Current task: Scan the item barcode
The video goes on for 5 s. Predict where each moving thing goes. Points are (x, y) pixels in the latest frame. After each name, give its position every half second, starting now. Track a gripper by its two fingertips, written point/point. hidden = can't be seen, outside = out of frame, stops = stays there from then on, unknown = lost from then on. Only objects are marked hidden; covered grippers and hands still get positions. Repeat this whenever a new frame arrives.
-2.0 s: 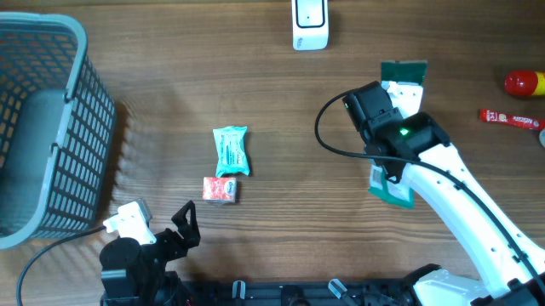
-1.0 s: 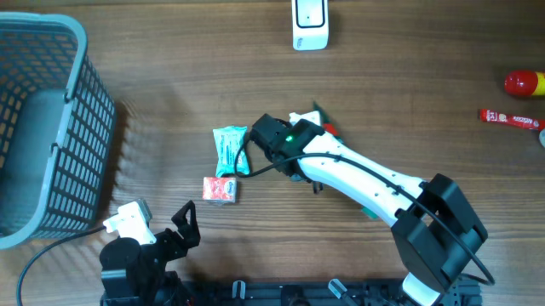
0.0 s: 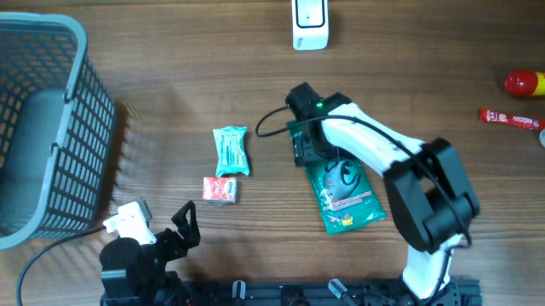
green 3M glove package: (336, 174) (336, 180) (337, 181) (312, 178) (287, 176) (265, 167) (253, 158) (251, 154) (247, 146) (244, 139) (256, 89)
robot's right gripper: (307, 161)/(345, 156) (306, 172)/(344, 164) (303, 180)/(340, 170) (306, 180)/(328, 174) (287, 178)/(288, 178) (249, 155)/(250, 155) (243, 143)/(243, 144) (241, 139)/(242, 141) (232, 121)/(232, 122) (239, 134)/(239, 134) (262, 120)/(263, 118)

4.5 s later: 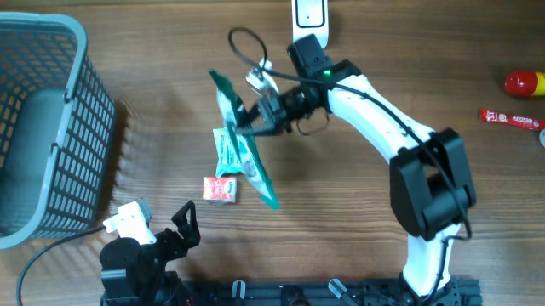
green 3M glove package: (244, 139) (256, 89) (268, 38) (272, 16) (283, 18) (343, 38) (449, 51) (493, 56) stops
robot's right gripper: (239, 134)/(239, 134) (262, 120)/(263, 118) (270, 39)/(271, 37) outside (274, 7)/(275, 6) (363, 2)/(364, 2) (483, 11)/(500, 21) outside/(489, 9) (278, 62)/(317, 69) (224, 149)/(248, 141) (234, 152)/(247, 148)

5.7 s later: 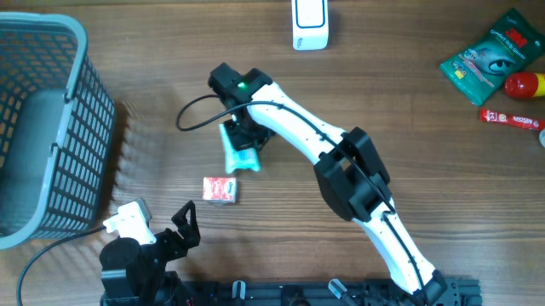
light teal wipes packet: (239, 147) (261, 136) (282, 126) (301, 117) (310, 118) (313, 118) (311, 121) (281, 126) (250, 131) (278, 139) (278, 141)
robot's right gripper: (251, 145)/(252, 144) (304, 107)/(322, 103) (271, 99)/(291, 99) (293, 118)/(308, 119) (303, 118)/(326, 115) (302, 111)/(320, 106) (316, 120)/(320, 118) (266, 143)/(269, 143) (248, 127)/(249, 128) (263, 138)/(290, 128) (278, 124)/(278, 124)

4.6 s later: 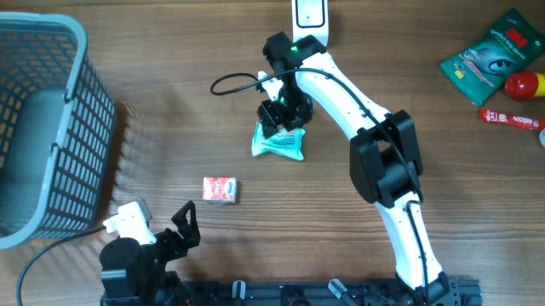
robot's right gripper: (268, 135)/(284, 130) (277, 125)/(278, 125) (270, 150)/(271, 150) (264, 124)/(266, 124) (267, 144)/(272, 143) (282, 120)/(292, 120) (310, 98)/(310, 98) (305, 138)/(306, 138) (297, 154)/(312, 151) (262, 165)/(282, 160) (280, 156)/(291, 152)

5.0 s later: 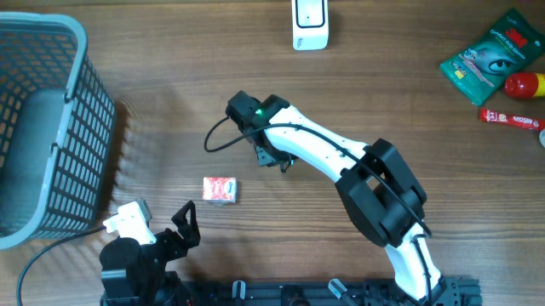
light teal wipes packet: hidden hidden (274, 135) (257, 144) (245, 153) (241, 190) (248, 198) (281, 130) (315, 63) (325, 35) (324, 42)
robot's right gripper: (280, 156)/(291, 152) (275, 146)/(294, 135) (288, 145)/(289, 144) (263, 140)/(264, 140) (252, 160)/(252, 160) (249, 194)/(248, 194) (258, 231)/(257, 231) (289, 118)/(289, 117) (324, 67)/(325, 66) (327, 39)/(329, 39) (317, 40)/(318, 40)

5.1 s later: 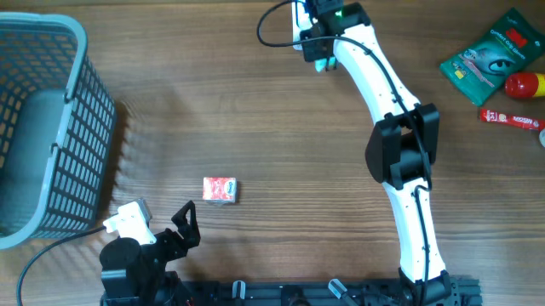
light teal wipes packet: (323, 45) (452, 83) (486, 99) stops
small red tissue pack: (220, 190) (220, 190) (220, 190) (220, 190) (220, 190) (220, 190) (220, 190) (220, 190) (220, 190) (222, 189) (233, 184)
robot's right gripper: (325, 51)/(327, 51) (458, 83)/(459, 84) (467, 76)/(501, 99) (339, 48)/(376, 57) (229, 151)/(262, 139) (258, 198)/(295, 191) (261, 168)/(292, 164) (244, 180)/(265, 187) (227, 187)/(246, 191) (223, 188)/(233, 190) (263, 177)/(265, 177)

